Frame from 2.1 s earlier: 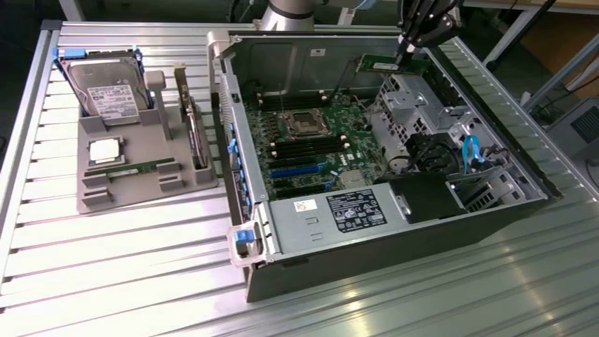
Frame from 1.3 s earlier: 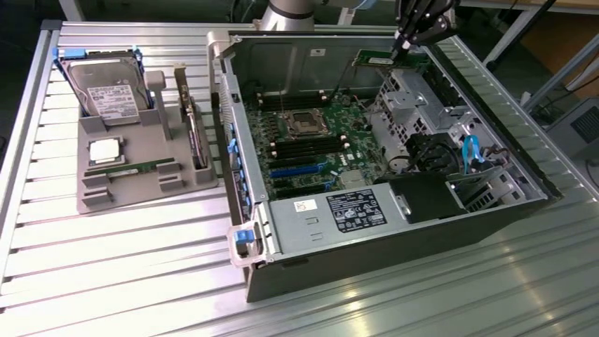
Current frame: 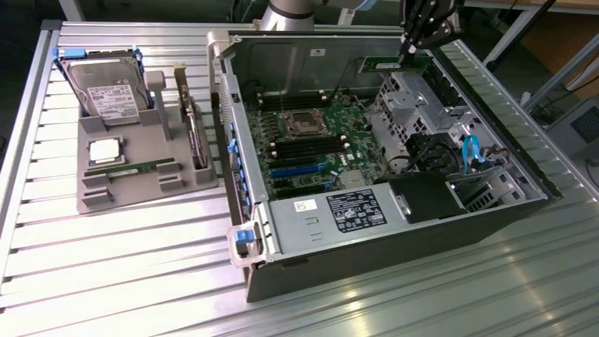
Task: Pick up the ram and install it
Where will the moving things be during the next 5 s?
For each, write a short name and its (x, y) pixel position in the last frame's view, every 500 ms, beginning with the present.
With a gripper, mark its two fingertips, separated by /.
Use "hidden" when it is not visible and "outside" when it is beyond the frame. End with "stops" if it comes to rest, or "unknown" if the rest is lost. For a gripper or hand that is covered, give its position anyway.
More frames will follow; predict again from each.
green RAM stick: (395, 65) (395, 65) (389, 70) (378, 78) (375, 91) (372, 100) (367, 107) (359, 111) (350, 117) (340, 123) (330, 129)
robot gripper: (402, 64)/(400, 61) (402, 64)/(400, 61) (395, 69)/(393, 66) (385, 77)/(383, 74) (381, 90)/(379, 87) (377, 99)/(375, 96) (372, 105)/(370, 102) (365, 110)/(363, 107) (355, 115)/(354, 112) (345, 121)/(344, 118) (335, 127)/(334, 124)

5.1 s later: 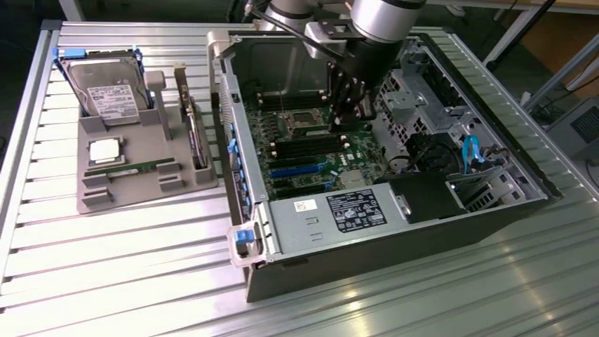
green RAM stick: (328, 130) (325, 134) (323, 136) (320, 139) (318, 141) (316, 142) (315, 144) stops
robot gripper: (333, 128)/(332, 125) (330, 132)/(329, 129) (328, 135)/(327, 132) (325, 137)/(324, 134) (323, 139)/(322, 136) (321, 140)/(320, 138) (319, 142)/(318, 139) (318, 143)/(317, 141) (317, 144)/(316, 141) (317, 145)/(316, 141) (319, 142)/(317, 136)

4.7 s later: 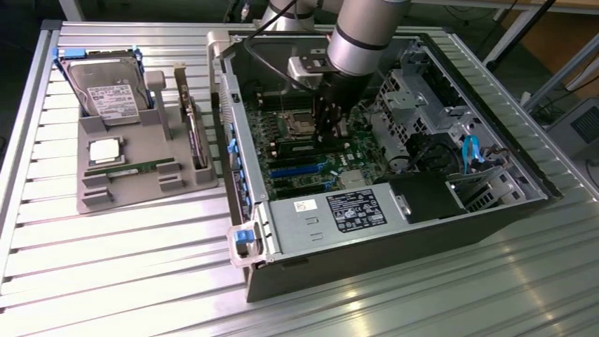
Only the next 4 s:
robot gripper: (317, 145)/(316, 140) (320, 140)/(317, 133) (326, 135)/(321, 128) (335, 132)/(331, 124) (345, 128)/(341, 120) (355, 124)/(351, 116) (360, 120)/(356, 111) stops

